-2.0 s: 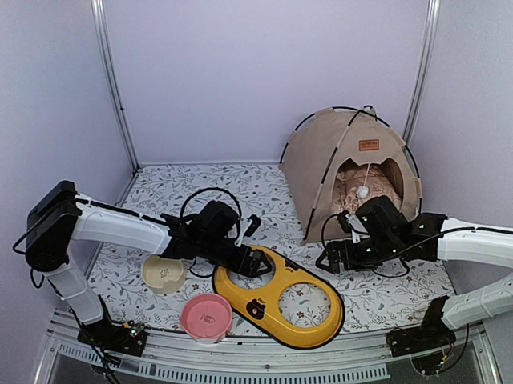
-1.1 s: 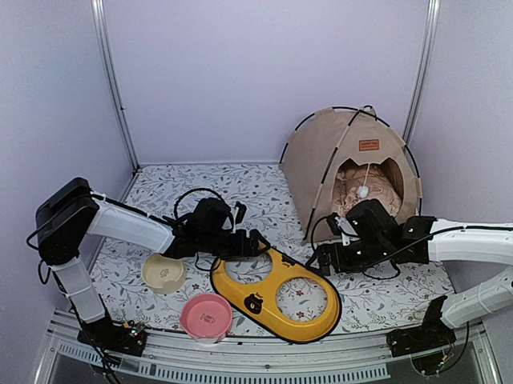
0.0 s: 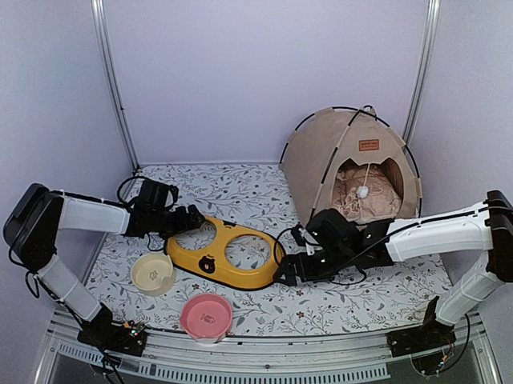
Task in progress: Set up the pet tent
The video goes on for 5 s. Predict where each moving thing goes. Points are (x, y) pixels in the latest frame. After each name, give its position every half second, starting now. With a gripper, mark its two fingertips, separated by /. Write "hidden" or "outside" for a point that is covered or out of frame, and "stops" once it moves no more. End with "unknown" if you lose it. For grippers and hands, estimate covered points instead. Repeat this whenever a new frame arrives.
yellow two-hole bowl stand: (225, 251) (224, 251) (223, 247) (222, 239) (221, 232) stops
pink pet bowl: (206, 318) (206, 318) (206, 318) (206, 318) (206, 318) (206, 318) (207, 318) (213, 309) (228, 271) (239, 228) (242, 220)
robot's left gripper: (181, 227)/(204, 219) (179, 206)/(202, 200) (177, 247)/(200, 244) (177, 261)/(202, 258) (177, 253)/(202, 251) (170, 243)/(196, 241) (166, 238)/(192, 235) (166, 240)/(192, 237) (164, 237)/(189, 233) stops
robot's right gripper: (274, 280)/(302, 278) (252, 281)/(276, 279) (249, 278)/(262, 277) (253, 238)/(269, 239) (223, 278)/(242, 270) (221, 314)/(239, 306) (221, 311)/(231, 307) (226, 306)/(228, 305) (247, 262)/(248, 261) (257, 202)/(258, 202) (261, 213)/(262, 213)

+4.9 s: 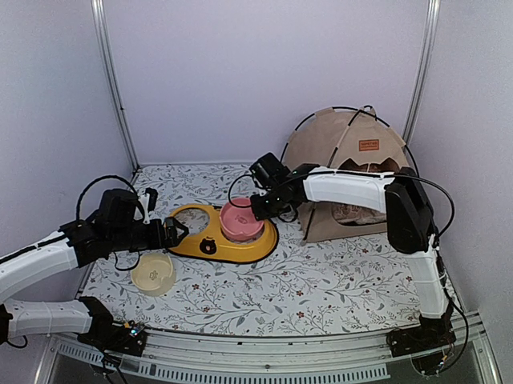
yellow two-hole bowl stand: (221, 232) (224, 231) (230, 228) stops
pink pet bowl: (241, 219) (245, 222) (253, 221) stops
cream pet bowl: (153, 274) (153, 274) (153, 274) (153, 274) (153, 274) (154, 275) (154, 276) (159, 267) (174, 236) (193, 214) (200, 215)
robot's left gripper: (162, 235)/(188, 231) (164, 237)/(189, 232) (165, 237)/(190, 232) (163, 244)/(188, 238) (160, 262)/(180, 256) (166, 269)/(180, 266) (174, 273)/(177, 273) (176, 265)/(179, 265) (196, 227)/(199, 227) (212, 209)/(214, 210) (219, 211)/(222, 212)
robot's right gripper: (260, 211)/(262, 211) (263, 218)/(265, 217) (272, 212)/(279, 211) (261, 206)/(281, 202) (240, 200)/(270, 192) (254, 182)/(285, 178) (263, 180)/(295, 178) (265, 180)/(296, 178) (268, 178)/(299, 177) (273, 177)/(303, 178) (273, 179)/(304, 181)

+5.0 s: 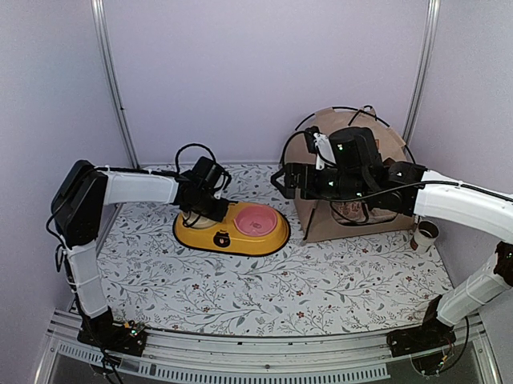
robot's left gripper: (219, 211)/(222, 212) (217, 216)/(219, 216) (216, 217)/(218, 217) (212, 220)/(215, 220) (205, 205)/(226, 208) (200, 202)/(224, 204) (202, 210)/(226, 210) (202, 210)/(227, 209) (204, 216)/(228, 215) (201, 199)/(226, 197) (184, 185)/(209, 185)
robot's right gripper: (273, 179)/(304, 181) (270, 182)/(301, 184) (266, 188)/(296, 189) (263, 193)/(294, 193) (263, 195)/(293, 195) (264, 196)/(294, 196) (265, 199)/(296, 199) (265, 200)/(296, 199) (265, 202)/(295, 201) (265, 202)/(296, 201) (289, 196)/(320, 197)

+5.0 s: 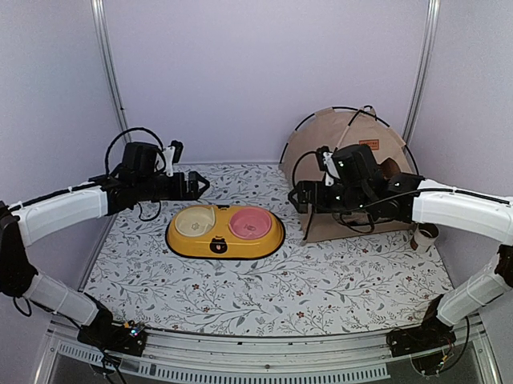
robot's left gripper: (184, 185)/(209, 185) (157, 190)/(184, 189) (146, 194)/(173, 190) (142, 198)/(168, 193) (137, 203)/(163, 196) (116, 213)/(142, 204) (106, 209)/(134, 204) (110, 196)/(139, 193) stops
robot's right gripper: (289, 196)/(320, 197) (338, 202)/(367, 204) (377, 194)/(404, 198) (392, 203)/(417, 206) (387, 194)/(412, 193) (389, 201)/(414, 200) (387, 195)/(413, 193) stops

